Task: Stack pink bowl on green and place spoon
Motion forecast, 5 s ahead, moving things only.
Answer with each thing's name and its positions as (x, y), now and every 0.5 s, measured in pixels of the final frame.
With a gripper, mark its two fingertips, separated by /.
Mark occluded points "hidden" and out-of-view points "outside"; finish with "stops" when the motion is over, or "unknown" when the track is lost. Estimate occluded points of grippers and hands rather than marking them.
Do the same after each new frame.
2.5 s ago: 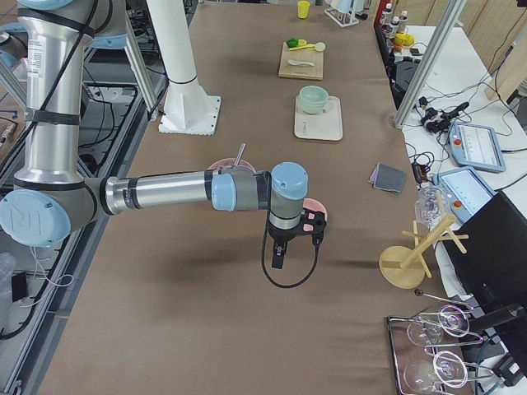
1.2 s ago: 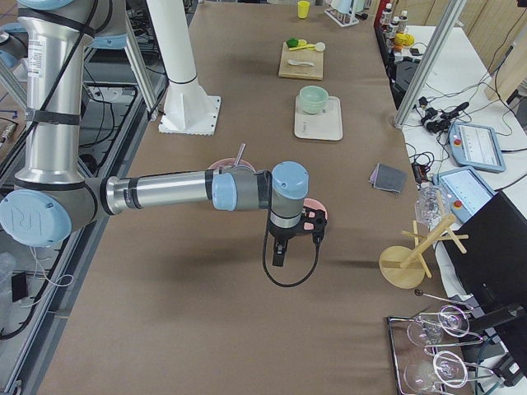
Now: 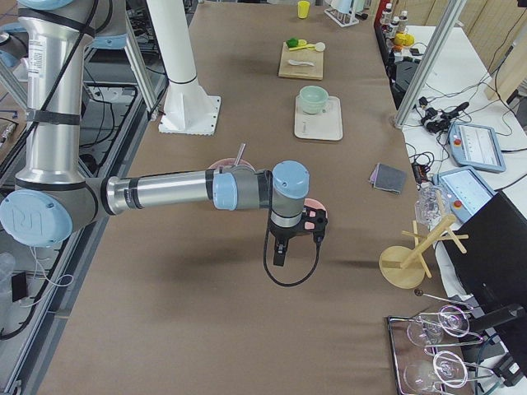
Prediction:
robot's left gripper: outside outside outside outside outside outside outside/(308, 1) outside/(311, 3) (314, 2)/(313, 8) (314, 4)/(312, 10) (315, 7)/(314, 13)
robot's right gripper: (283, 235)/(279, 262) (284, 234)/(280, 261) (288, 226)/(286, 253) (295, 220)/(292, 247) (297, 216)/(294, 242) (299, 208)/(298, 235) (309, 211)/(312, 237) (320, 213)/(322, 237) (316, 211)/(317, 232) (311, 217)/(312, 237) (311, 225)/(312, 227)

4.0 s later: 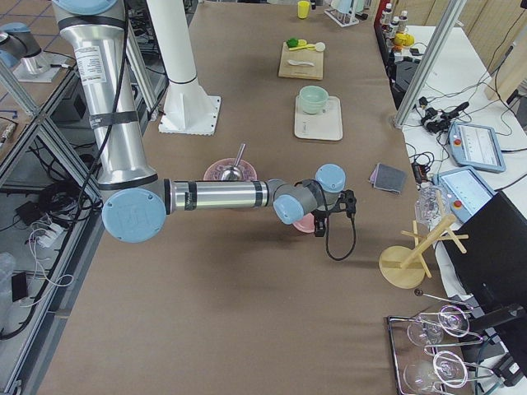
robot's left gripper: (314, 2)/(313, 9) (314, 4)/(312, 10) (315, 7)/(314, 13) (313, 25)/(313, 32) (313, 43)/(313, 50) (309, 53)/(309, 62) (309, 57)/(309, 66) (308, 59)/(307, 67) stops
robot's right gripper: (316, 211)/(317, 232) (311, 217)/(312, 237) (311, 225)/(312, 227) (320, 211)/(321, 212) (332, 186)/(332, 187) (337, 173)/(337, 174) (338, 164)/(338, 165) stops

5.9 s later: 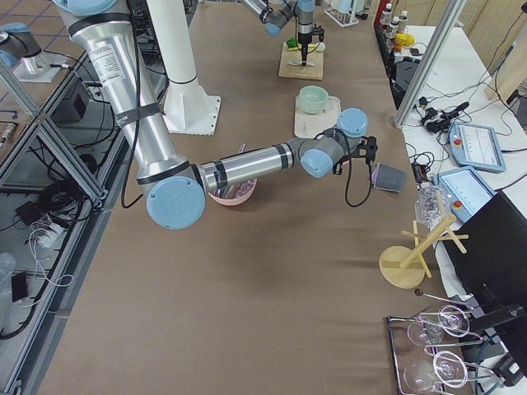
small pink bowl: hidden hidden hidden hidden hidden hidden (329, 101) (324, 93) (319, 88) (316, 90) (314, 92)
white spoon: (301, 63) (301, 63) (301, 63) (301, 63) (301, 62) (300, 56) (300, 50) stops
robot's left gripper: (304, 62)/(304, 66) (303, 62)/(303, 66) (302, 62)/(302, 66) (302, 62)/(301, 66) (302, 63)/(302, 64) (298, 55)/(298, 57) (299, 48)/(299, 50) stops
robot's right gripper: (335, 165)/(335, 166) (335, 165)/(335, 166) (335, 165)/(335, 166) (335, 165)/(334, 166) (335, 165)/(334, 166) (336, 157)/(336, 158) (331, 123)/(331, 123) (320, 99)/(320, 100) (317, 94)/(317, 95) (314, 94)/(313, 95) (310, 96)/(310, 97)

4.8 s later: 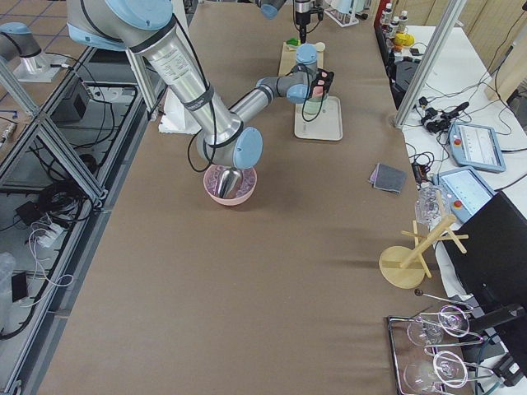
white spoon: (302, 48) (303, 48) (303, 48) (308, 49) (314, 51) (316, 62) (318, 72) (319, 74) (322, 81) (325, 89) (326, 92)
robot's left gripper: (302, 48)/(302, 50) (302, 48)/(302, 50) (302, 48)/(302, 50) (303, 48)/(303, 50) (314, 53)/(314, 54) (323, 73)/(323, 74) (321, 83)/(321, 84) (321, 82)/(321, 85) (319, 73)/(319, 79) (322, 37)/(321, 45) (322, 6)/(320, 15)
robot's right gripper: (310, 96)/(310, 97) (310, 96)/(309, 97) (310, 98)/(310, 99) (314, 92)/(309, 106) (319, 89)/(313, 107) (325, 104)/(321, 122) (327, 110)/(324, 129) (327, 112)/(323, 131) (332, 119)/(329, 138) (342, 156)/(342, 176) (333, 212)/(339, 235)

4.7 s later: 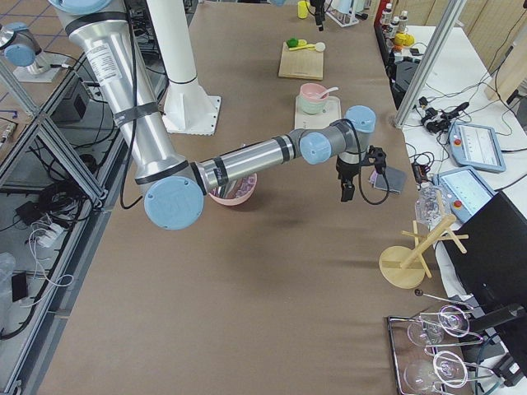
robot's left gripper: (323, 22)/(321, 32) (319, 2)/(318, 10) (307, 0)/(307, 8) (301, 0)/(301, 9) (297, 1)/(298, 9) outside/(295, 8) outside/(293, 3) stops
robot's right gripper: (341, 178)/(344, 198) (323, 232)/(329, 258) (318, 235)/(321, 263) (319, 232)/(321, 260) (321, 231)/(322, 259) (323, 232)/(323, 260) (323, 231)/(324, 259) (323, 229)/(324, 257) stops

